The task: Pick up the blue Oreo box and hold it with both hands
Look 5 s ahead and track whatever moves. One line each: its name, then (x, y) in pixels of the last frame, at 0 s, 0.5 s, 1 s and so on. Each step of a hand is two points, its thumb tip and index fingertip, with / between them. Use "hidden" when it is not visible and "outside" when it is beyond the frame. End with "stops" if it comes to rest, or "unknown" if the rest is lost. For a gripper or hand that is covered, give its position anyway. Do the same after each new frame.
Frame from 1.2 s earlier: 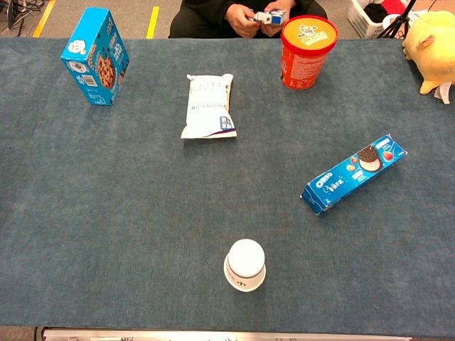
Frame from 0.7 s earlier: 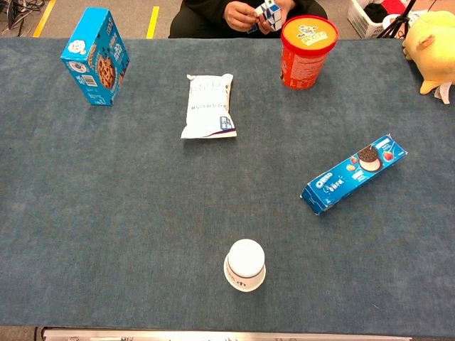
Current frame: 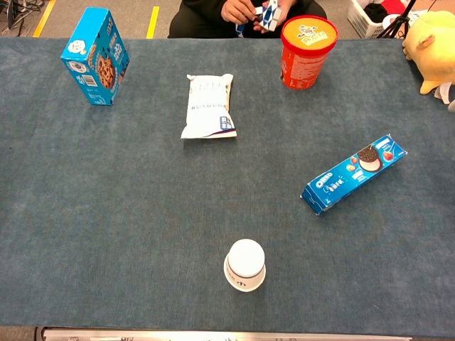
blue Oreo box: (353, 174) (353, 174) (353, 174) (353, 174) (353, 176) (350, 167) (335, 145) (303, 127) (258, 118) (229, 123) (216, 126)
blue and white twist puzzle: (264, 16) (256, 9) (255, 4) (252, 5) (252, 5) (249, 6) (246, 9) (246, 8) (247, 3) (246, 13) (250, 10)
left robot hand: outside outside outside outside outside outside outside (30, 168)/(45, 105) (58, 168)/(75, 97) (108, 170)/(126, 92) (135, 172)/(151, 94)
right robot hand: outside (422, 167)/(392, 107) (398, 173)/(367, 122) (390, 177)/(366, 137) (382, 180)/(366, 147) (377, 171)/(366, 140) (362, 152)/(355, 118) (332, 133)/(324, 97) (288, 123)/(280, 87) (260, 128)/(253, 93) (247, 132)/(240, 97)
human hand on the left: (255, 11)/(253, 18) (256, 4)/(257, 9) (251, 3)/(256, 10) (249, 5)/(252, 13) (249, 3)/(254, 12) (241, 7)/(252, 6) (238, 10)/(250, 5) (239, 5)/(242, 8) (238, 2)/(248, 10) (245, 3)/(244, 14) (245, 3)/(247, 12)

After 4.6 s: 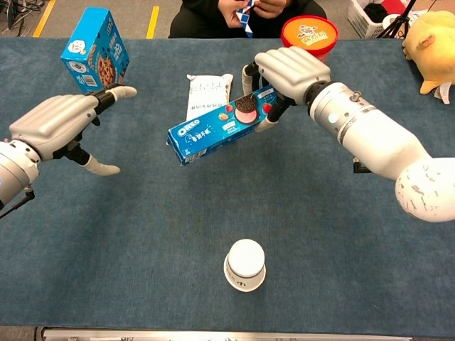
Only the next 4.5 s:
blue Oreo box: (225, 124) (214, 126) (203, 127) (194, 128) (190, 132) (187, 132) (188, 132) (188, 131) (188, 128) (187, 125)
blue and white twist puzzle: (246, 16) (252, 9) (256, 5) (257, 7) (255, 4) hidden hidden (252, 7) (256, 7) (259, 6)
left robot hand: (119, 170)/(136, 92) (138, 173)/(155, 95) (155, 174)/(169, 97) (160, 169)/(167, 91) (162, 166)/(166, 90) (163, 163)/(166, 99) (165, 160)/(165, 117) (168, 158)/(164, 118) (168, 153)/(163, 114) (167, 148)/(161, 109)
right robot hand: (256, 130)/(248, 94) (244, 133)/(238, 97) (233, 135)/(228, 100) (224, 138)/(221, 102) (219, 142)/(217, 107) (217, 143)/(215, 108) (218, 143)/(215, 108) (218, 143)/(216, 107) (218, 141)/(215, 104) (218, 138)/(213, 101)
human hand on the left: (247, 4)/(242, 16) (245, 3)/(248, 11) (245, 2)/(252, 8) (253, 1)/(250, 8) (252, 0)/(250, 6) (252, 0)/(248, 5) (246, 1)/(246, 9) (237, 4)/(243, 16) (241, 3)/(247, 16) (248, 3)/(252, 14)
human hand on the right: (259, 1)/(255, 9) outside outside (272, 0)/(275, 3) (271, 0)/(274, 2) outside outside (269, 4)/(261, 15) (274, 6)/(262, 16) (276, 10)/(257, 19)

